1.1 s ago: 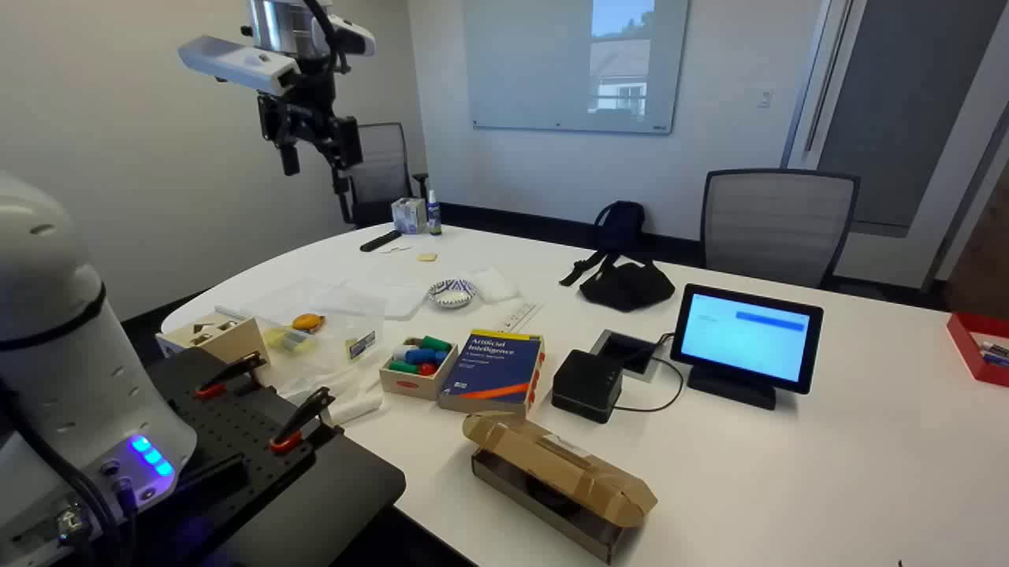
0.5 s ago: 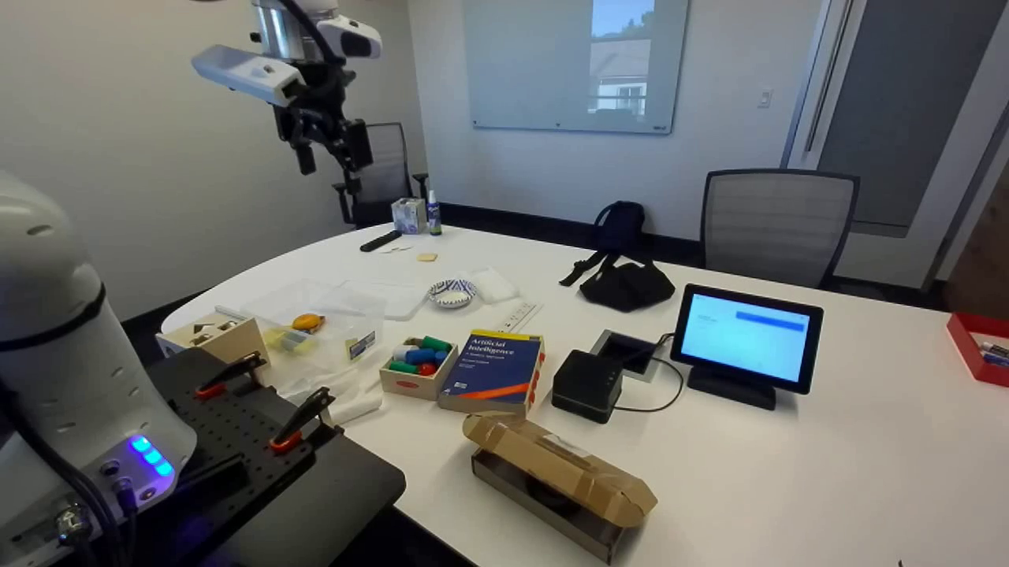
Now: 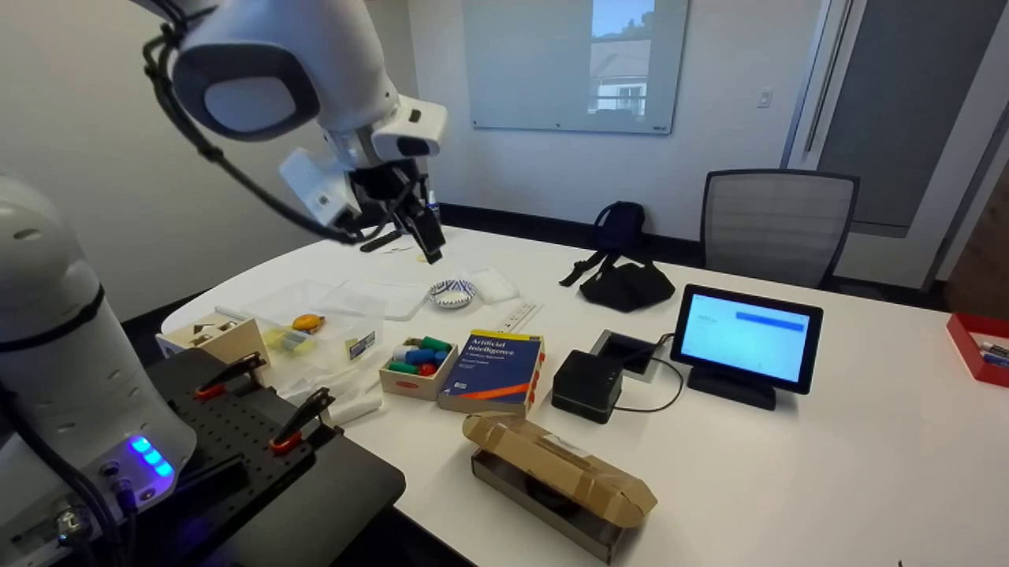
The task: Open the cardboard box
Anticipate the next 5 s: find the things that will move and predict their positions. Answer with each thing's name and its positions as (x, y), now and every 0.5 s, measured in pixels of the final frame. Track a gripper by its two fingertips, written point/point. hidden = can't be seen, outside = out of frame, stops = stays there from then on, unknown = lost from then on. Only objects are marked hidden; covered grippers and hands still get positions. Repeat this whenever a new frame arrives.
brown cardboard box: (558, 484) (558, 484) (558, 484) (559, 478) (559, 473) (560, 469) (561, 468) (561, 467) (562, 462) (566, 452) (568, 442)
gripper: (438, 259)/(407, 230) (493, 367)/(481, 315) (507, 426)/(518, 364) (561, 466)/(573, 405) (592, 482)/(603, 428) (595, 488)/(608, 434) (585, 497)/(601, 444) (601, 485)/(615, 431) (619, 450)/(629, 395) (599, 426)/(606, 376) (589, 386)/(594, 340)

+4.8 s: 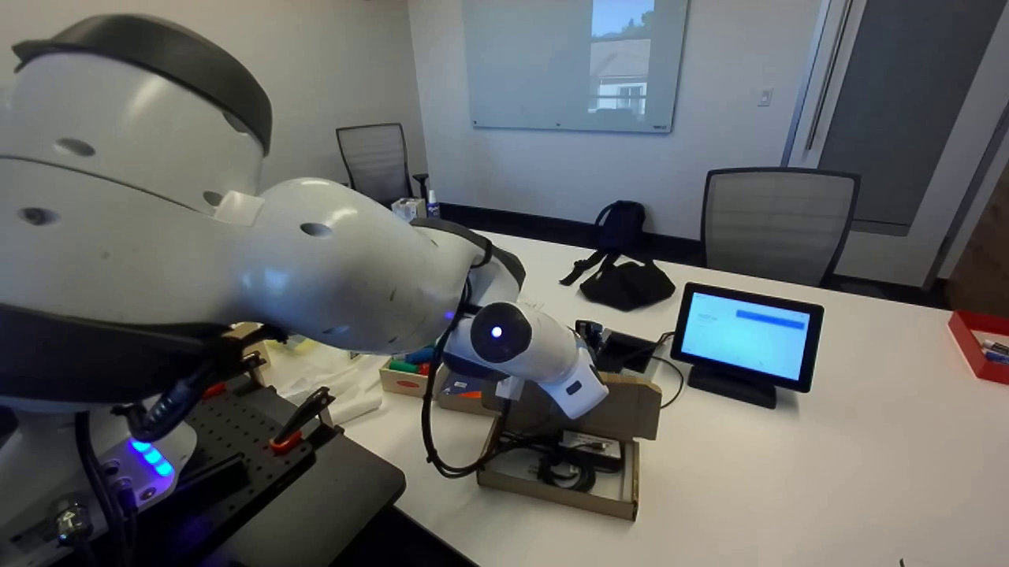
brown cardboard box: (568, 444) (568, 440) (568, 438) (567, 438) (563, 446) (559, 454) (554, 464) stops
gripper: (593, 397)/(599, 349) (585, 385)/(587, 339) (581, 397)/(580, 354) (585, 405)/(583, 362) (584, 407)/(582, 364) (577, 423)/(576, 378) (568, 434)/(567, 385) (552, 429)/(550, 381) (542, 385)/(536, 340) (536, 346)/(528, 302) (518, 329)/(505, 287)

